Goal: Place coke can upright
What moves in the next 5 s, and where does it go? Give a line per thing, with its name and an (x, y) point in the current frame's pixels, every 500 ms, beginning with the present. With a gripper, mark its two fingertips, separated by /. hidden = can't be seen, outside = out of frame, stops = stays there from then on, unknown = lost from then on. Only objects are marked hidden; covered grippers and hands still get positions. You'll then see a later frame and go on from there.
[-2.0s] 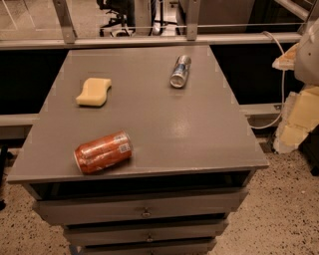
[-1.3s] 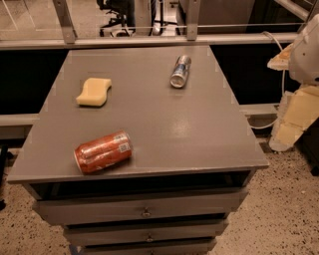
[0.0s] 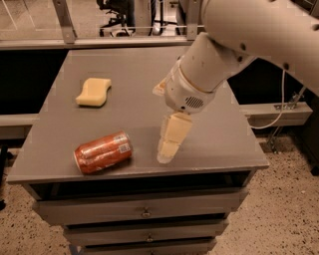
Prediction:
red coke can: (103, 152) (103, 152) (103, 152) (103, 152) (103, 152) (103, 152) (103, 152) (104, 149) (112, 135) (123, 117) (135, 105)
robot gripper: (163, 159)/(155, 91) (136, 168)/(130, 100) (117, 174)/(111, 104) (104, 181)/(95, 109) (99, 191)/(83, 116) (99, 191)/(85, 121) (101, 184)/(92, 131) (103, 177)/(97, 136) (111, 160)/(106, 125) (121, 139)/(117, 107) (130, 125)/(125, 94)

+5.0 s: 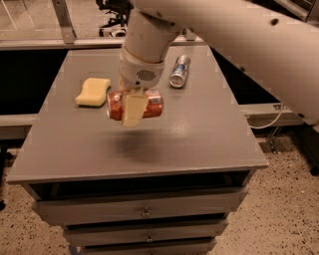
red coke can: (135, 105) (148, 98) (158, 93) (165, 93) (171, 94) (178, 95) (185, 97) (182, 100) (173, 103) (164, 107) (153, 113)
robot gripper: (130, 125)/(125, 94) (138, 117)/(138, 85) (145, 109)/(147, 78) (151, 108)/(155, 77) (157, 106)/(164, 76) (163, 105)/(172, 76) (171, 107)/(180, 79) (167, 107)/(177, 81) (159, 109)/(169, 85) (153, 116)/(162, 88) (148, 128)/(155, 88)

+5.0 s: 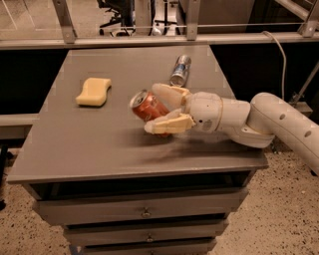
red coke can: (153, 113) (122, 123) (115, 123) stops
robot gripper: (148, 128)/(155, 88) (153, 139)/(165, 87) (159, 143)/(172, 90) (165, 136)/(175, 85) (162, 130)/(171, 82) (155, 125)/(163, 80) (148, 119)/(155, 79) (134, 119)/(141, 79) (121, 119)/(127, 79) (109, 121)/(114, 80) (99, 126)/(104, 83)

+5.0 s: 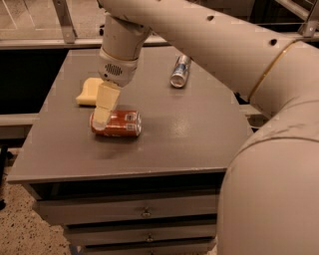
red coke can: (116, 124) (116, 122) (116, 123) (116, 123) (116, 122) (121, 118) (134, 106) (152, 92) (161, 80) (164, 75) (166, 75)
robot gripper: (99, 126)/(104, 83) (97, 132)/(102, 88) (95, 137)/(101, 92) (96, 139)/(102, 99) (101, 135)/(105, 112) (106, 131)/(111, 107) (119, 116)/(123, 92) (135, 100)/(140, 78) (144, 87)/(152, 63) (151, 80)/(159, 55) (154, 80)/(163, 55)

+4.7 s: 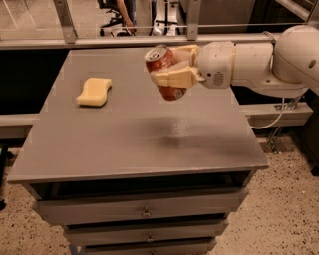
red coke can: (165, 73) (166, 76) (166, 79) (165, 83) (163, 88) (161, 95) (160, 103) (159, 111) (161, 114) (163, 117) (164, 118)
robot gripper: (153, 78)/(161, 53) (154, 81)/(163, 56) (156, 85)/(165, 59) (156, 89)/(166, 63) (154, 93)/(164, 69) (152, 99)/(162, 75) (151, 108)/(161, 84) (151, 116)/(160, 91) (153, 119)/(162, 94) (155, 122)/(163, 97) (165, 134)/(173, 94)

